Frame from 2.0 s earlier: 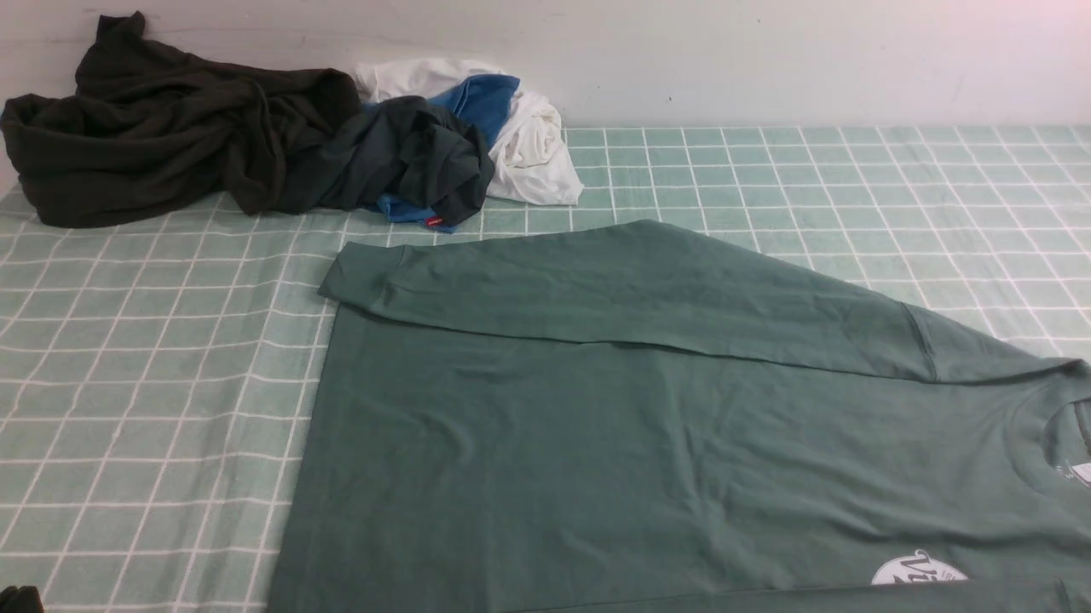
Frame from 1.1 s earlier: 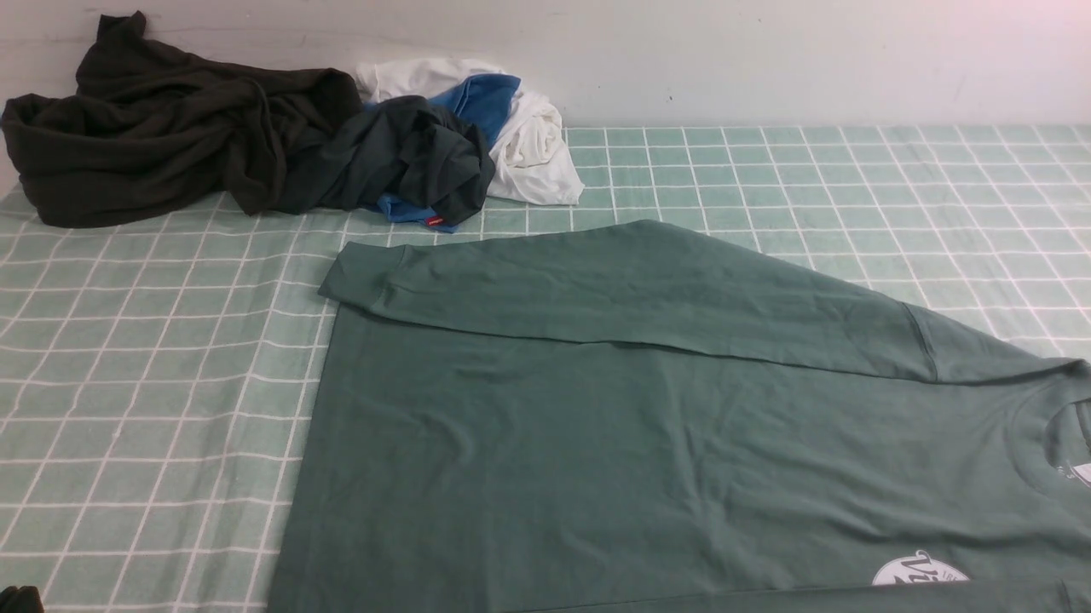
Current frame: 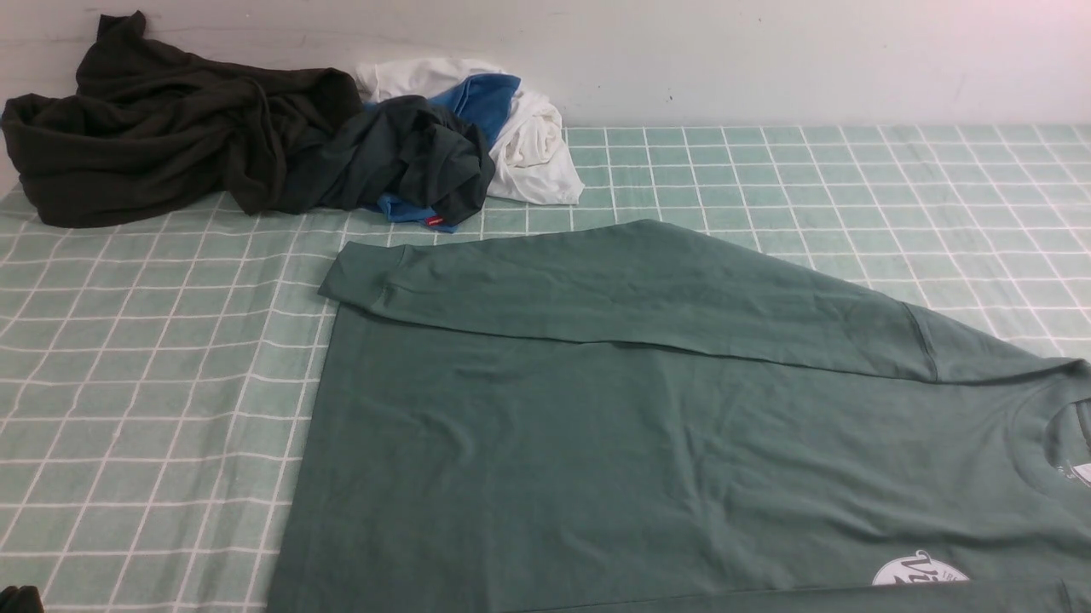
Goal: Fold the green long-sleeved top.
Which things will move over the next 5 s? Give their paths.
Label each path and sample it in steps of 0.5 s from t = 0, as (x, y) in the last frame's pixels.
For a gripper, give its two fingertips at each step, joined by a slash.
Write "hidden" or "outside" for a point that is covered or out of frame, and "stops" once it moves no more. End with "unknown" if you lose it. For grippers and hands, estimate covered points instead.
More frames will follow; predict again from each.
robot's left gripper: (33, 609)/(33, 609) (49, 603)/(49, 603) (106, 588)/(106, 588) (90, 522)/(90, 522) (152, 567)/(170, 587) outside outside (393, 381)/(396, 384) (402, 353)/(405, 357) (337, 259)/(385, 283) (331, 277)/(372, 283)
robot's right gripper: outside outside outside outside (1004, 490)/(1004, 490) outside (971, 597)/(971, 597) (1017, 499)/(1017, 499) (1074, 479)/(1074, 479) (1011, 473)/(1011, 473) (982, 425)/(982, 425)

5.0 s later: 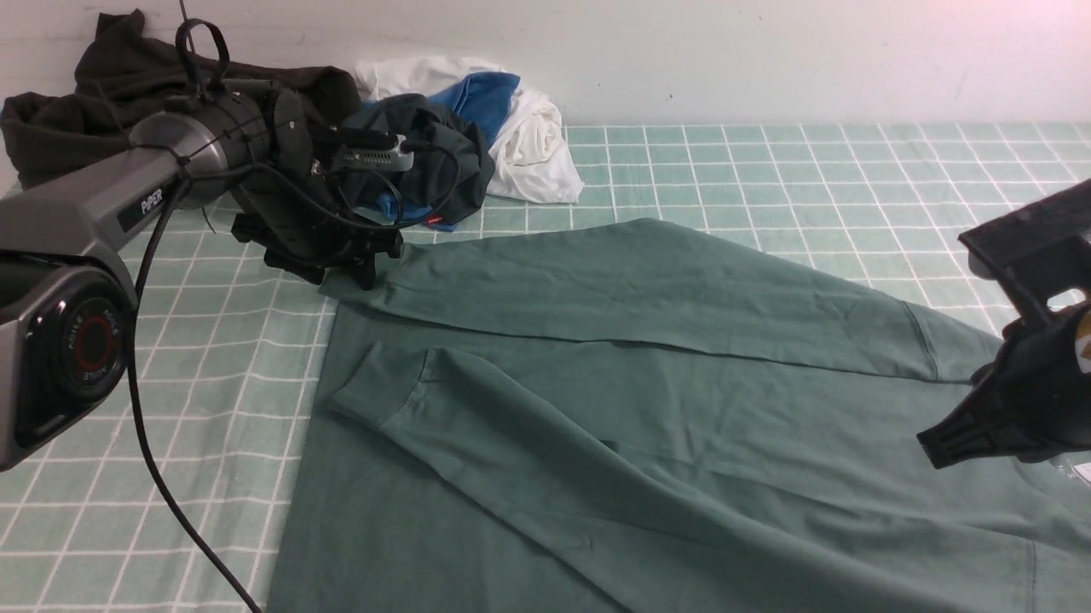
green long-sleeved top: (665, 446) (665, 444) (661, 436) (665, 465) (665, 468) (665, 468) (665, 468) (659, 472) (651, 478) (644, 477) (633, 466)
robot's left gripper: (331, 277)/(372, 283) (351, 251)/(354, 251) (411, 127)/(415, 127) (285, 431)/(293, 432) (238, 599)/outside outside outside outside outside outside outside
robot's right gripper: (982, 425)/(982, 425) (977, 421)/(977, 421) (987, 431)/(987, 431) (1059, 401)/(1059, 401) (1021, 530)/(1022, 529) (987, 561)/(988, 559) (987, 561)/(988, 559) (985, 566)/(987, 561) outside outside outside

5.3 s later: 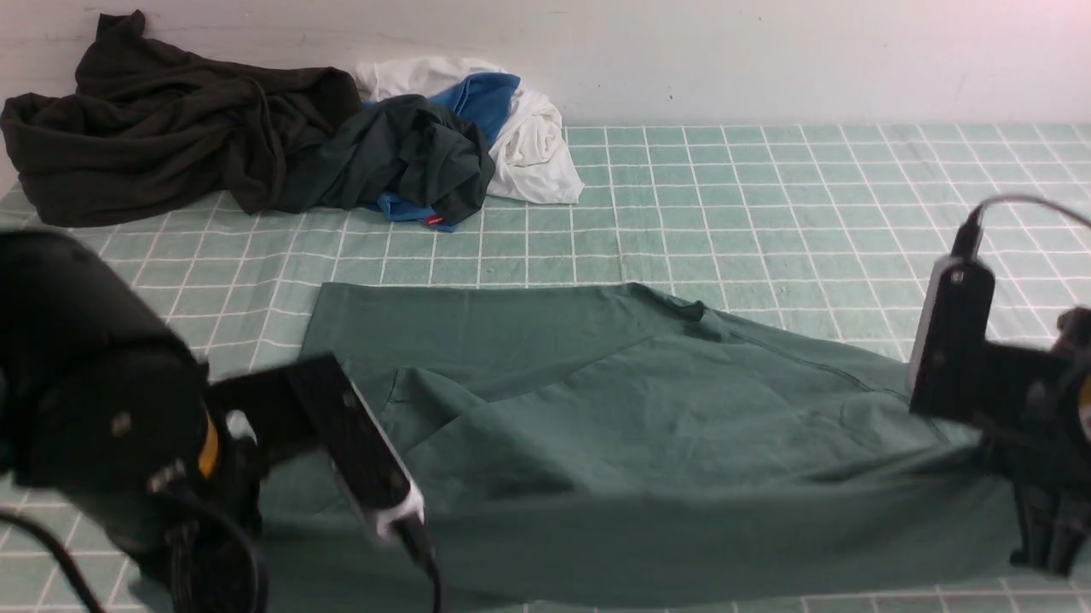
green long-sleeved top: (627, 460) (610, 376) (629, 384) (649, 391) (644, 393) (620, 398) (620, 398) (649, 396) (678, 393) (620, 388) (563, 404)
robot's left gripper: (210, 559)/(211, 563) (289, 239)/(291, 242) (316, 207)/(348, 236) (383, 348)/(387, 350) (328, 451)/(328, 451) (294, 431)/(294, 431) (291, 413)/(291, 413) (290, 407)/(290, 407) (241, 297)/(241, 297) (116, 221)/(116, 221) (56, 199)/(56, 199)
robot's right gripper: (995, 469)/(995, 466) (880, 295)/(881, 293) (871, 237)/(904, 215) (925, 357)/(973, 345) (1032, 413)/(1083, 414) (1054, 396)/outside (1029, 439)/outside (1006, 444)/(1051, 447) outside (723, 190)/(730, 188) (395, 333)/(418, 324)

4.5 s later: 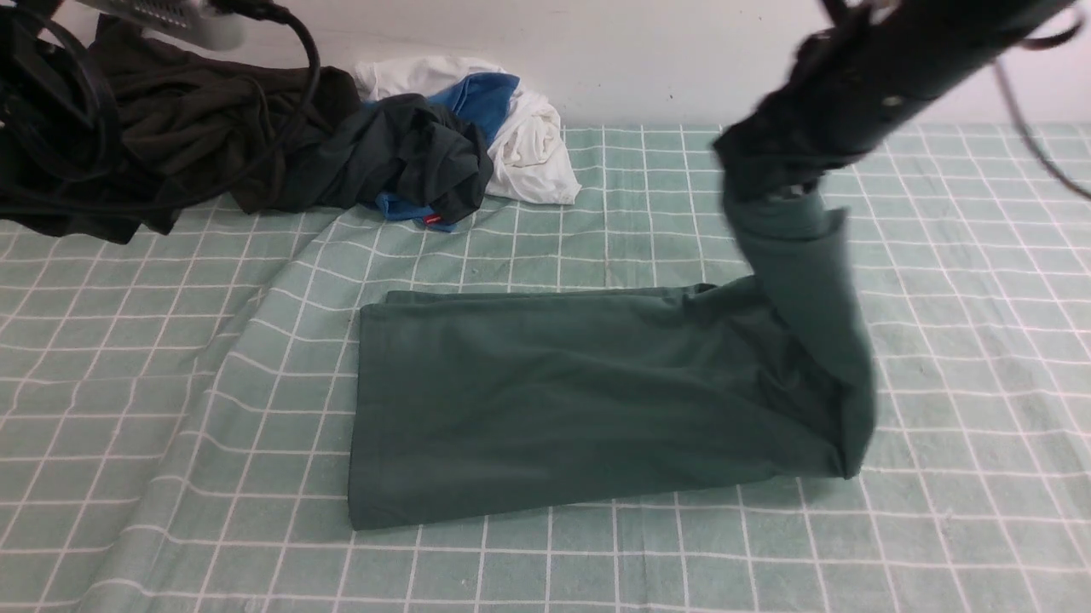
green long-sleeved top: (620, 388) (563, 404) stops
robot's left gripper: (116, 221)/(116, 221) (56, 199)/(56, 199) (181, 334)/(181, 334) outside outside stops
robot's right gripper: (723, 190)/(730, 188) (395, 333)/(418, 324) (626, 277)/(674, 245) (939, 250)/(942, 248) outside outside outside outside outside outside outside

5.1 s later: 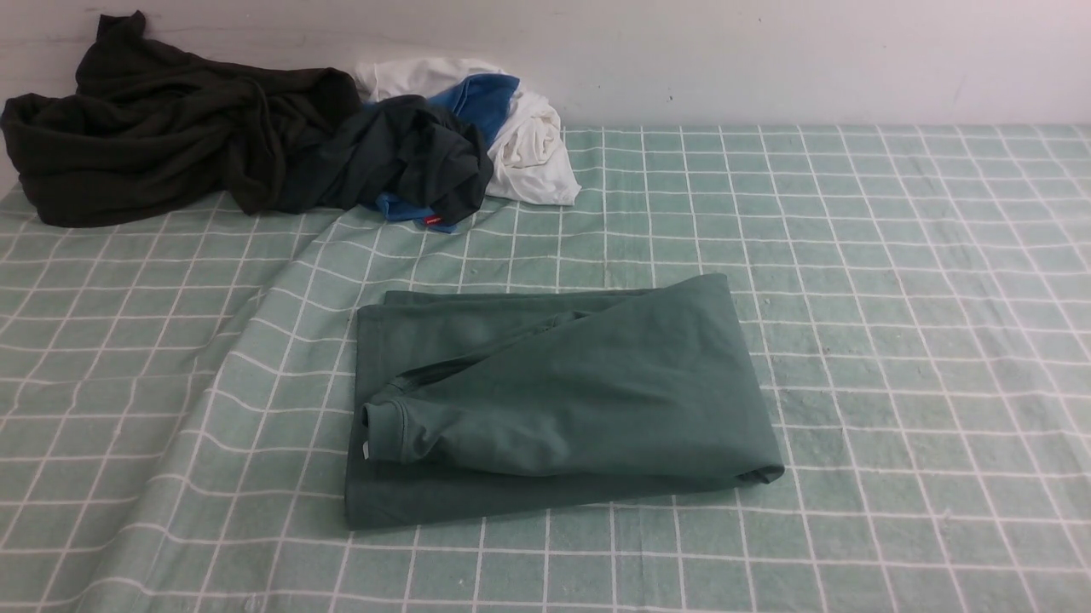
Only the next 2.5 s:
robot's left gripper: outside outside (0, 577)/(0, 577) (11, 608)/(11, 608) stops

